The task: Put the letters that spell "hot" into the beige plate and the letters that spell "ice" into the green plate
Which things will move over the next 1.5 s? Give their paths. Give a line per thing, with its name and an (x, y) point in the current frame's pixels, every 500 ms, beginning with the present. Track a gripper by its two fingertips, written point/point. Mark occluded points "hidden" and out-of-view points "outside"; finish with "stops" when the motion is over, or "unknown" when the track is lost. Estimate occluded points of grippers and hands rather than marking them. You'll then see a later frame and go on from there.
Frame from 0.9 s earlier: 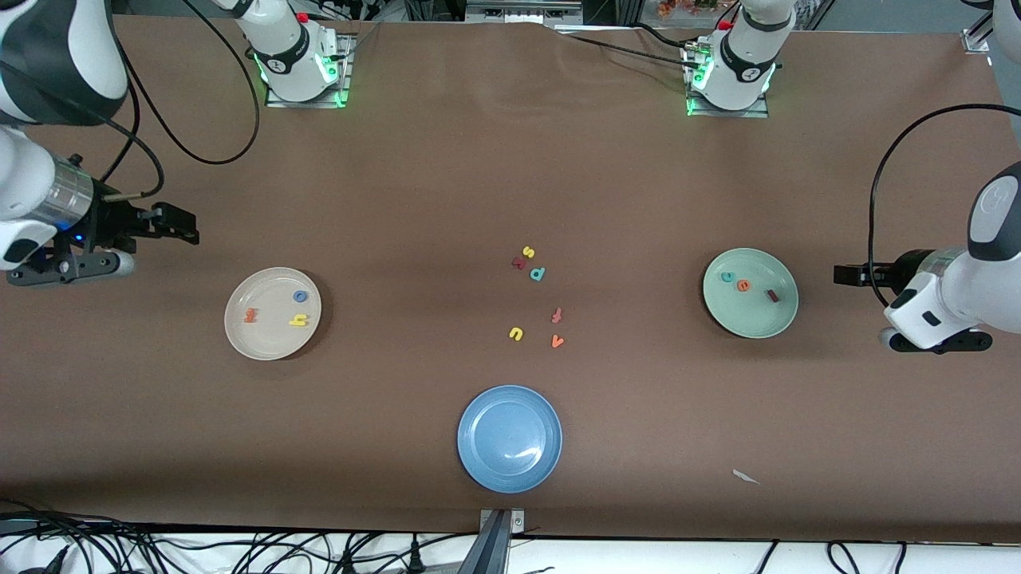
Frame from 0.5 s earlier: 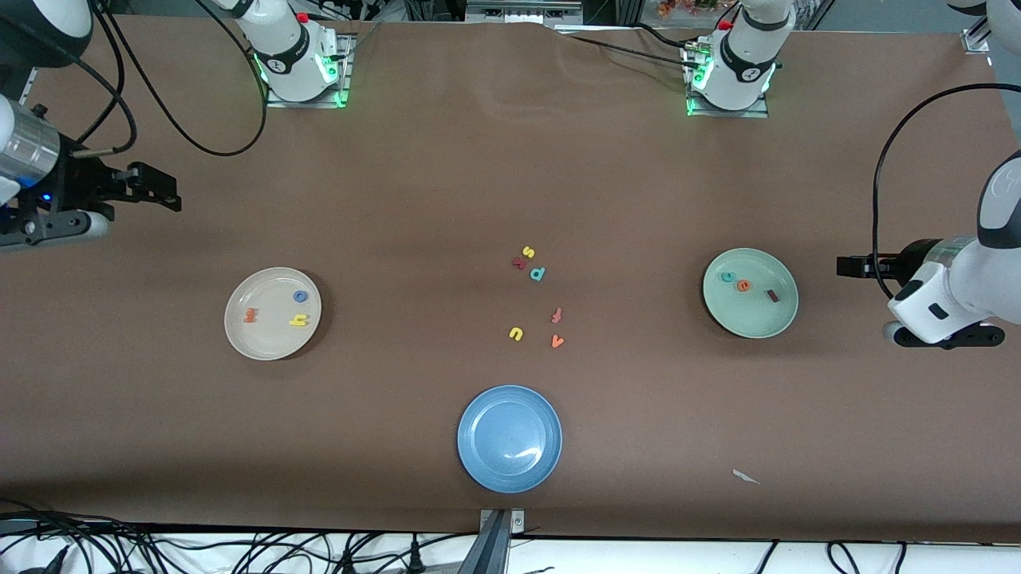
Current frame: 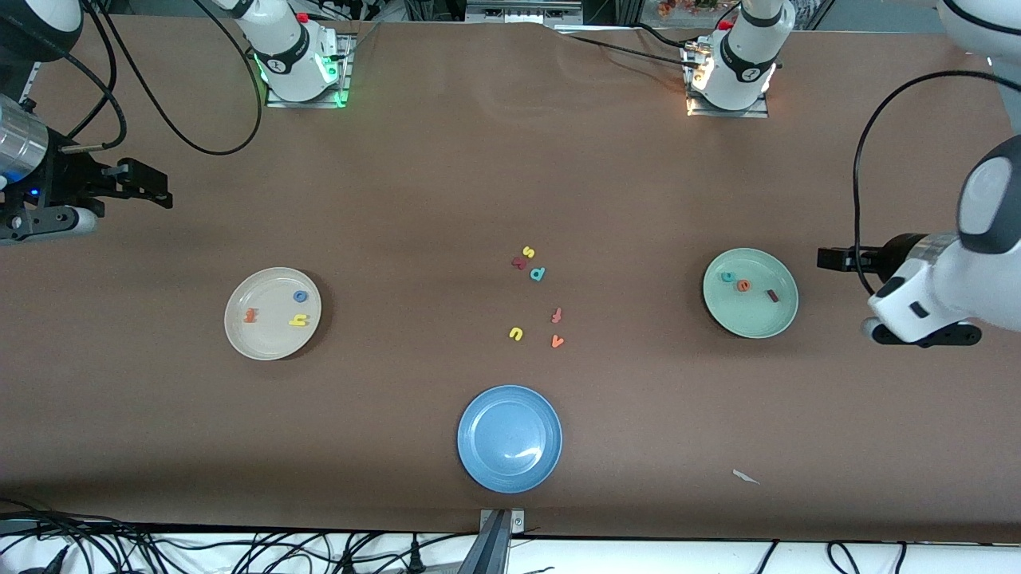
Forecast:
robot's left gripper: (824, 253)/(884, 253) (833, 238)/(893, 238) (847, 245)/(909, 244) (852, 241)/(914, 243)

